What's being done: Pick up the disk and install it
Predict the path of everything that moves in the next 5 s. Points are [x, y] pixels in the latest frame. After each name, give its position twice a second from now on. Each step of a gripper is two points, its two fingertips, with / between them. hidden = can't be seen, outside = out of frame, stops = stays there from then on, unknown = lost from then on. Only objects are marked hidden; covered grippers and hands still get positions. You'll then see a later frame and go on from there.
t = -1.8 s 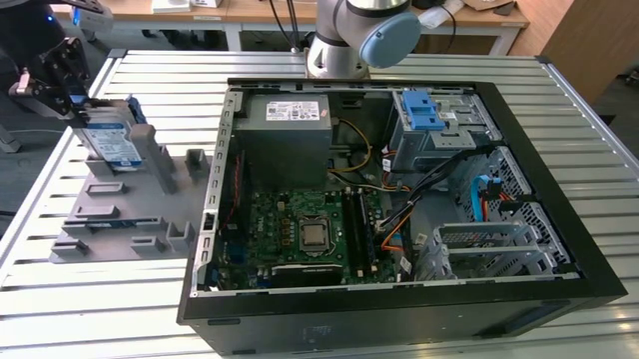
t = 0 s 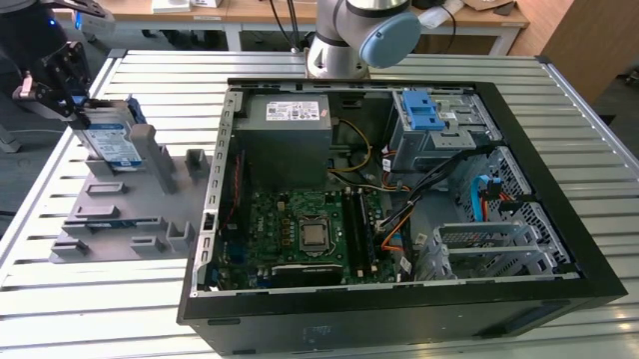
hard disk in blue caddy: [114, 135] [114, 135] [114, 135] [114, 135] [113, 134] [112, 132] [111, 130] [110, 127] stops
gripper: [91, 117]/[83, 132] [91, 119]/[84, 131] [91, 119]/[84, 131] [91, 119]/[84, 131] [90, 118]/[83, 130] [89, 115]/[81, 127] [87, 113]/[79, 124] [85, 110]/[78, 122] stops

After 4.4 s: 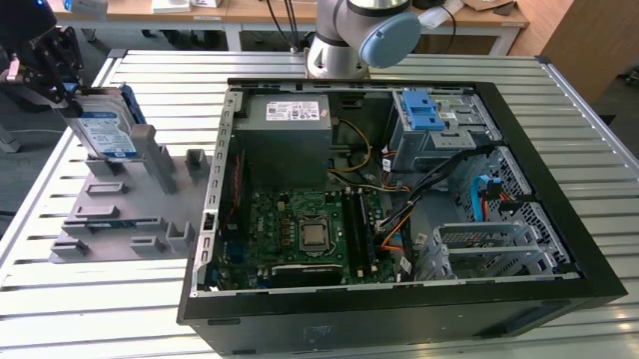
hard disk in blue caddy: [108, 125] [107, 123] [106, 122] [106, 121] [105, 119] [104, 117] [103, 115] [101, 113] [101, 110] stops
gripper: [83, 107]/[76, 119] [83, 107]/[75, 119] [83, 107]/[75, 118] [82, 106]/[75, 118] [80, 103]/[73, 114] [79, 100]/[71, 112] [77, 98]/[69, 109] [75, 95]/[67, 107] [74, 93]/[66, 104] [72, 91]/[64, 102] [71, 88]/[63, 100]

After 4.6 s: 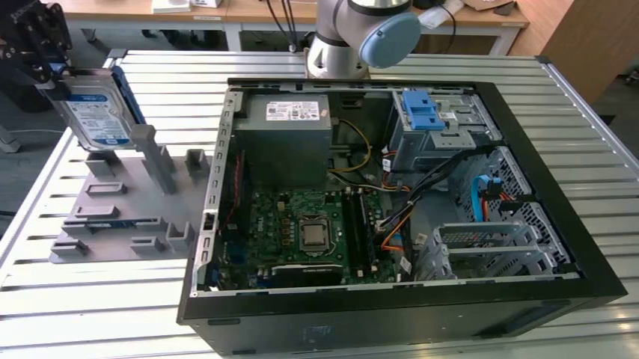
hard disk in blue caddy: [99, 109] [98, 107] [97, 105] [96, 103] [95, 101] [94, 98] [93, 96] [92, 94] [91, 91] [89, 89] [88, 86]
gripper: [72, 90]/[64, 102] [71, 88]/[63, 100] [70, 86]/[61, 98] [68, 84]/[60, 96] [67, 81]/[58, 93] [65, 79]/[56, 90] [63, 76]/[54, 88] [62, 74]/[52, 85] [60, 71]/[51, 83] [58, 69]/[49, 80] [57, 66]/[47, 77]

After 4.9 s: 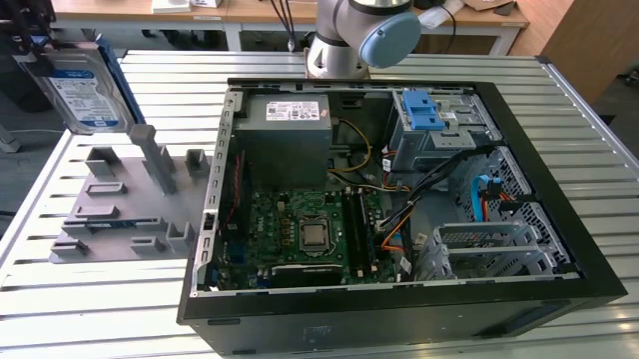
hard disk in blue caddy: [88, 87] [87, 84] [85, 82] [84, 79] [83, 76] [81, 73] [79, 71] [78, 68] [76, 66] [75, 63] [73, 61]
gripper: [57, 66]/[48, 78] [55, 64]/[46, 75] [54, 61]/[44, 73] [52, 58]/[42, 69] [50, 55]/[40, 66] [48, 52]/[38, 63] [46, 49]/[36, 60] [44, 46]/[34, 58] [43, 44]/[32, 55] [41, 41]/[30, 52] [39, 38]/[28, 49]

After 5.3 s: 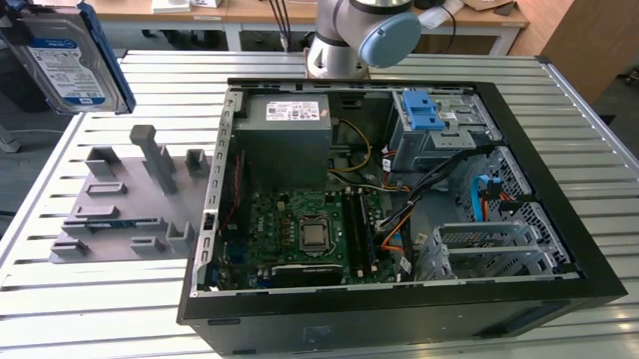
hard disk in blue caddy: [72, 59] [70, 55] [67, 52] [65, 48] [63, 44] [60, 40] [58, 36] [56, 32] [54, 30] stops
gripper: [38, 36]/[27, 47] [36, 33]/[24, 44] [32, 28]/[21, 39] [29, 23]/[17, 34] [26, 18]/[14, 29] [23, 14]/[11, 25] [20, 9]/[8, 20] [18, 5]/[5, 15] [15, 1]/[2, 11] outside outside

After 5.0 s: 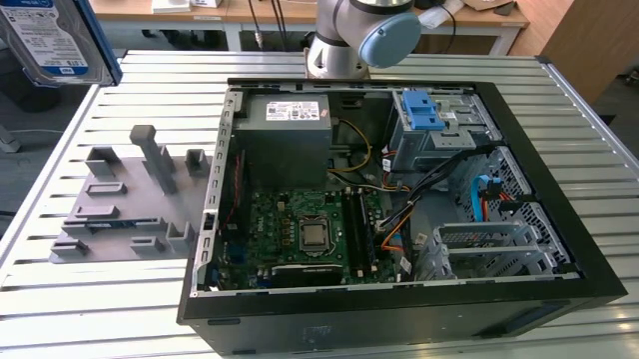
hard disk in blue caddy: [52, 26] [52, 26] [55, 26] [58, 26] [62, 26] [65, 26] [69, 26] [73, 27] [77, 26] [81, 26] [83, 25]
gripper: outside outside outside/[1, 6] outside/[5, 6] outside/[9, 6] outside/[12, 6] outside/[16, 7] outside/[20, 7] outside/[28, 8] outside/[32, 8] outside/[30, 3]

